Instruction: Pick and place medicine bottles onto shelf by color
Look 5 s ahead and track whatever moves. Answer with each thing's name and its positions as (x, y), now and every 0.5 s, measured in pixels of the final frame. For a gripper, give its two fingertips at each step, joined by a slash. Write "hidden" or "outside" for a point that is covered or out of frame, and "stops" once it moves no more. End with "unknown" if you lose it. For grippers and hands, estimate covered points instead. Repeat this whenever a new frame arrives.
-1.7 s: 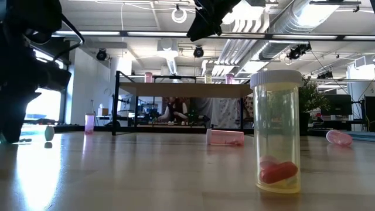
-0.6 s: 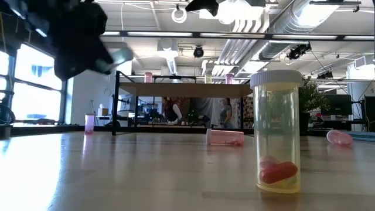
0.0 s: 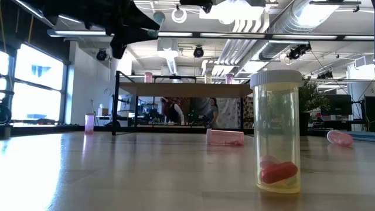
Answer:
blue pill bottle: (156, 25) (157, 27) (158, 29) (158, 30) (158, 31) (163, 32) (184, 28) (191, 34) (182, 46) (189, 43) (198, 37)
robot's left gripper: (161, 37)/(163, 31) (161, 38)/(163, 33) (161, 39)/(163, 35) (160, 40)/(163, 35) (160, 40)/(163, 35) (159, 42)/(164, 32) (156, 45)/(162, 36) (150, 42)/(157, 34) (146, 44)/(153, 36) stops
robot's right gripper: outside/(180, 2) (165, 2)/(166, 14) (155, 15)/(157, 26) (155, 18)/(156, 26) (155, 20)/(156, 26) (159, 26)/(160, 31) (183, 20)/(184, 24) (189, 32)/(190, 36) (178, 40)/(179, 44) (187, 34)/(188, 38) (198, 36)/(199, 40)

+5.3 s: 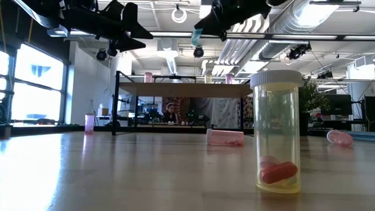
blue pill bottle: (197, 36) (184, 53) (179, 68) (179, 71) (178, 70) (178, 74) (178, 79) stops
robot's left gripper: (146, 44)/(153, 37) (146, 44)/(153, 37) (146, 44)/(153, 37) (146, 44)/(153, 37) (146, 44)/(153, 37) (146, 44)/(153, 38) (146, 44)/(153, 38) (146, 44)/(153, 38) (146, 45)/(153, 38) (146, 45)/(153, 38) (139, 49)/(146, 43)
robot's right gripper: (195, 28)/(195, 32) (180, 47)/(182, 48) (175, 59)/(177, 60) (177, 66)/(179, 67) (174, 59)/(177, 60) (175, 70)/(177, 71) (175, 75)/(177, 76) (175, 75)/(178, 76) (175, 75)/(178, 76) (175, 73)/(179, 74) (178, 61)/(182, 63)

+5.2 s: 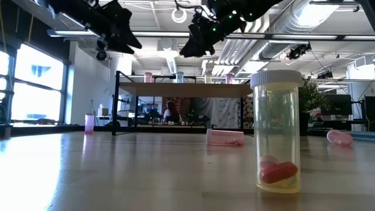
robot's left gripper: (132, 52)/(140, 48) (104, 66)/(111, 63) (91, 68)/(93, 57) (51, 62)/(30, 41) outside outside outside outside outside outside outside
robot's right gripper: (180, 54)/(184, 56) (183, 53)/(186, 55) (189, 43)/(193, 45) (192, 24)/(197, 28) outside/(195, 7) outside outside outside stops

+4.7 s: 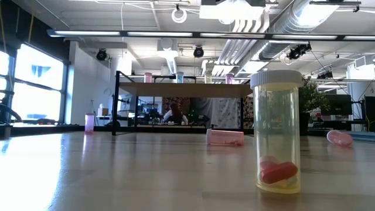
yellow pill bottle: hidden hidden hidden (46, 47) (111, 46) (130, 48) (136, 50) (134, 49) (131, 44) (133, 39) (138, 38)
robot's left gripper: outside outside outside (70, 75)/(62, 69) (125, 63)/(123, 59) (143, 60)/(143, 58) (142, 63)/(143, 61) (140, 61)/(140, 57) (139, 57)/(137, 53) (142, 51)/(141, 46) (146, 52)/(146, 47)
robot's right gripper: outside outside outside outside outside outside outside/(166, 10) (149, 13)/(147, 27) (135, 19)/(135, 35) (131, 17)/(132, 33) (131, 16)/(131, 31)

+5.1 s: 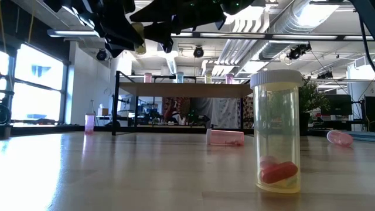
yellow pill bottle: (139, 38) (139, 38) (139, 38) (153, 28) (171, 16) (193, 19) (218, 32) (220, 45) (210, 63) (209, 75) (210, 76)
robot's left gripper: (147, 52)/(146, 47) (147, 51)/(147, 47) (147, 52)/(147, 47) (147, 54)/(146, 44) (142, 51)/(142, 41) (141, 53)/(143, 44) (141, 55)/(143, 46) (139, 57)/(142, 49) (141, 54)/(145, 46) stops
robot's right gripper: (131, 17)/(132, 31) (132, 21)/(132, 30) (132, 22)/(132, 29) (134, 26)/(134, 33) (154, 14)/(155, 20) outside (227, 18)/(228, 21) (216, 36)/(217, 40) (205, 54)/(208, 57) (203, 67)/(206, 69) (204, 69)/(207, 71)

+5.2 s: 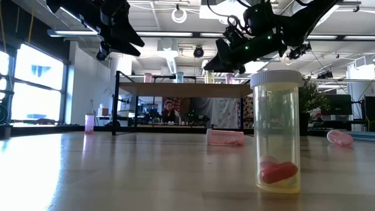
robot's left gripper: (141, 55)/(145, 47) (141, 55)/(145, 47) (141, 55)/(145, 47) (141, 55)/(145, 47) (141, 55)/(145, 48) (140, 55)/(145, 48) (140, 55)/(145, 48) (140, 55)/(145, 48) (135, 61)/(140, 55) (113, 57)/(116, 50) (109, 43)/(109, 29)
robot's right gripper: (204, 69)/(207, 71) (205, 70)/(209, 73) (204, 67)/(208, 70) (204, 57)/(208, 60) (221, 58)/(226, 60) (219, 75)/(224, 77) (215, 75)/(220, 77) (214, 73)/(219, 75) (217, 68)/(221, 70) (220, 42)/(224, 47) outside/(227, 8)

